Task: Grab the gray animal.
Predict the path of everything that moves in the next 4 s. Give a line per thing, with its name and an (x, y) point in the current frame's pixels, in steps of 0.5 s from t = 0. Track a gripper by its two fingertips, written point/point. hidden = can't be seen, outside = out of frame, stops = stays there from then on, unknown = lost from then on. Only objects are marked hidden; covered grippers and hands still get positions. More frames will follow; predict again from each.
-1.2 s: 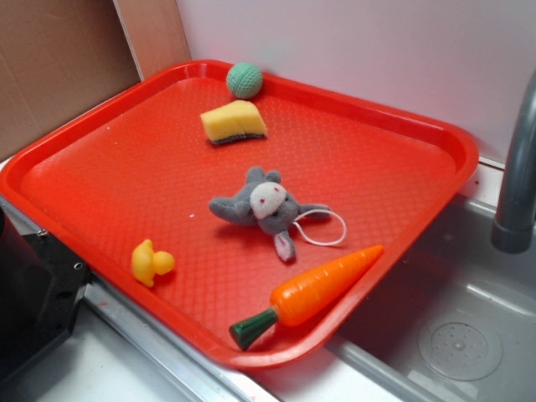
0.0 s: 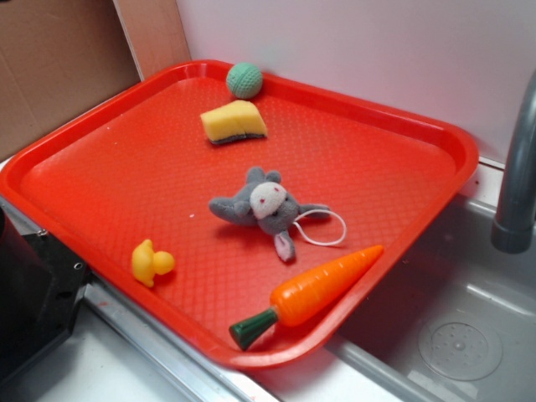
gray plush donkey: (260, 209) (260, 209) (260, 209) (260, 209) (257, 202) (266, 195) (227, 134) (173, 60) (141, 15)
robot's right gripper: outside (130, 18)/(117, 56) (190, 55)/(155, 102) (244, 112)/(205, 164) (281, 179)/(238, 226) (293, 194)/(258, 234) (278, 160)/(255, 198) (208, 59)/(213, 92) (116, 24)/(144, 41)

